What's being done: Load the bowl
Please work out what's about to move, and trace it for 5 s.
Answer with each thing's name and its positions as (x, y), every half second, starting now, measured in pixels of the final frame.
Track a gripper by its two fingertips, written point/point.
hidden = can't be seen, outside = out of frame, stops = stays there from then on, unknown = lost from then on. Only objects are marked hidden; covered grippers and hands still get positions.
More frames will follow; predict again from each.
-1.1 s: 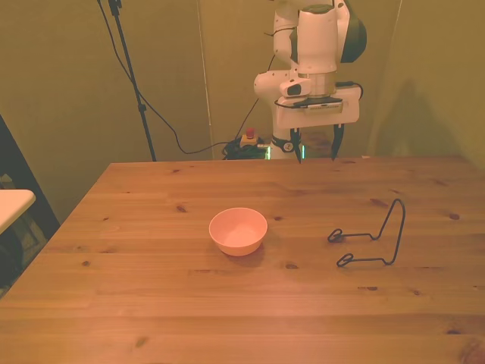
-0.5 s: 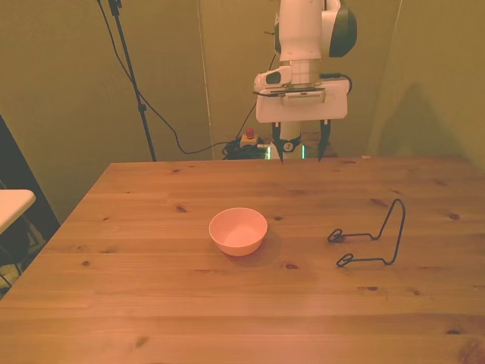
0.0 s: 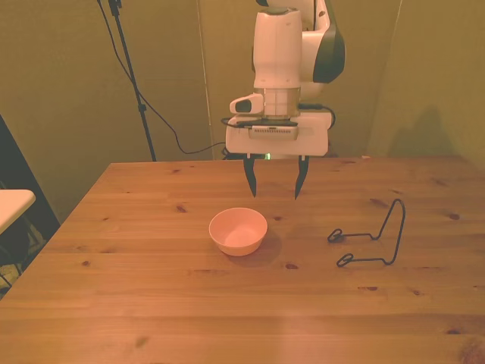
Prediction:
pink plastic bowl: (238, 231) (238, 231) (238, 231) (238, 231) (240, 230) (267, 224) (309, 215) (352, 207) (364, 216) (371, 224) (372, 230)
gripper: (257, 189)/(294, 191) (255, 223)/(291, 228) (248, 233)/(283, 239) (255, 235)/(276, 239) (263, 236)/(266, 237) (288, 223)/(288, 223) (347, 196)/(347, 196) (373, 190)/(373, 190) (382, 195)/(382, 195) (387, 202)/(387, 202) (386, 209)/(386, 209)

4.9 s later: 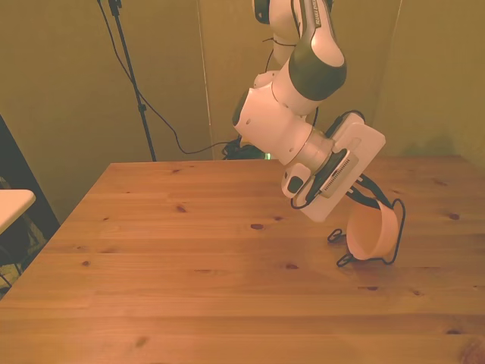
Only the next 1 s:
gripper: (386, 208)/(386, 208) (384, 212)/(389, 206) (339, 187)/(356, 170)

